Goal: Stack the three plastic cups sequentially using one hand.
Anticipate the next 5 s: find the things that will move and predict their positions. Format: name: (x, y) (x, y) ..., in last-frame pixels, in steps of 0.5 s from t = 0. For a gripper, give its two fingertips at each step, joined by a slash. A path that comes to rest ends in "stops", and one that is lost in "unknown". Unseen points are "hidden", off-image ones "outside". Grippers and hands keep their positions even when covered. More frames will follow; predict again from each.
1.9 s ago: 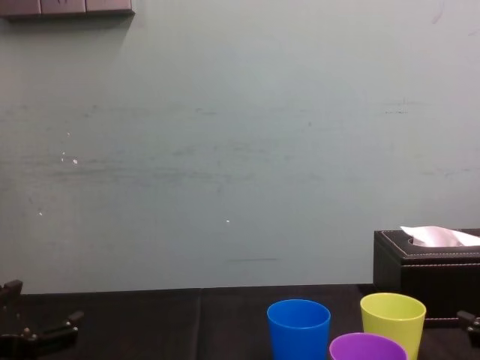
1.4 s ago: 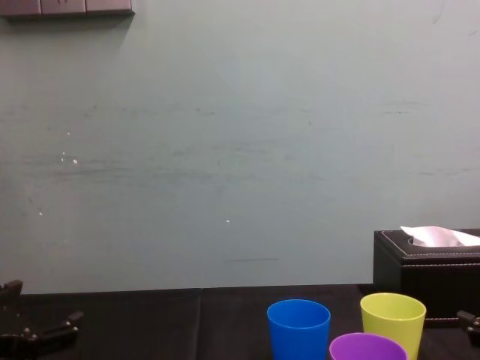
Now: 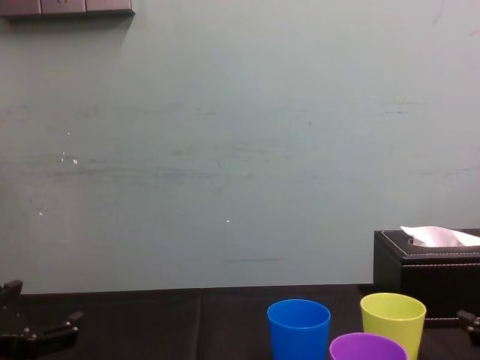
purple plastic cup: (368, 350) (368, 350) (368, 350) (368, 350) (368, 350) (368, 350) (367, 350) (366, 350) (363, 350) (365, 346) (375, 298)
right gripper: (460, 317)/(478, 296) (440, 339)/(475, 326) (420, 358)/(469, 355) (420, 358)/(471, 354) (390, 358)/(443, 358) outside outside (356, 358)/(410, 357) (345, 358)/(401, 358) (337, 358)/(395, 350) (345, 297)/(390, 282)

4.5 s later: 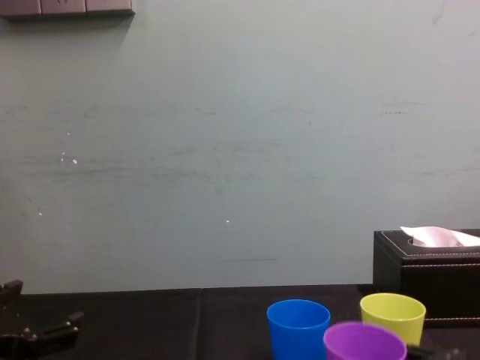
purple plastic cup: (365, 346) (375, 298) (343, 245) (315, 242) (302, 261) (301, 282) (299, 302) (299, 325) (299, 330) stops
right gripper: (337, 358)/(395, 350) (345, 297)/(390, 282) (315, 241)/(360, 229) (288, 237)/(332, 227) (275, 256)/(319, 245) (274, 278)/(317, 265) (272, 295)/(316, 278) (270, 293)/(314, 272) (277, 279)/(324, 256) (343, 302)/(395, 274) (387, 329)/(443, 302)

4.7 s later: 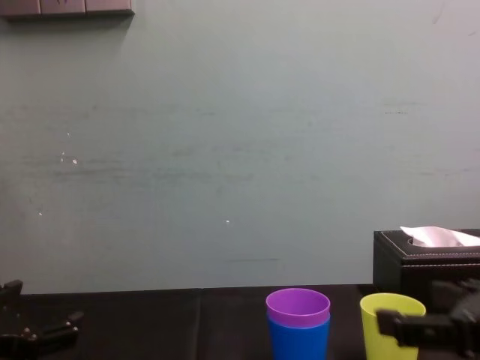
yellow plastic cup: (392, 331) (392, 331) (392, 331) (392, 331) (392, 331) (392, 331) (392, 331) (392, 331) (390, 323) (381, 298) (348, 242)
right gripper: (379, 321)/(433, 292) (393, 334)/(449, 308) (407, 346)/(464, 324) (395, 350)/(452, 329) (379, 350)/(434, 329) (368, 343)/(422, 324) (362, 340)/(417, 322) (358, 338)/(411, 321) (358, 326)/(405, 311) (351, 297)/(398, 283) (319, 241)/(365, 227)

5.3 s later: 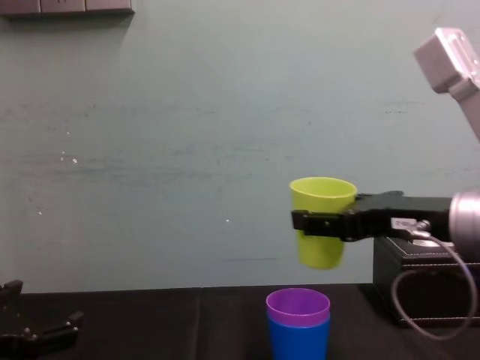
yellow plastic cup: (322, 221) (293, 241) (295, 255) (298, 270) (298, 275) (298, 294) (298, 321) stops
right gripper: (293, 219)/(340, 205) (264, 238)/(310, 224) (266, 254)/(312, 239) (269, 270)/(313, 254) (269, 275)/(314, 258) (267, 278)/(314, 259) (275, 271)/(324, 249) (317, 263)/(373, 243) (360, 288)/(422, 270) (361, 312)/(423, 294) (360, 310)/(422, 292)

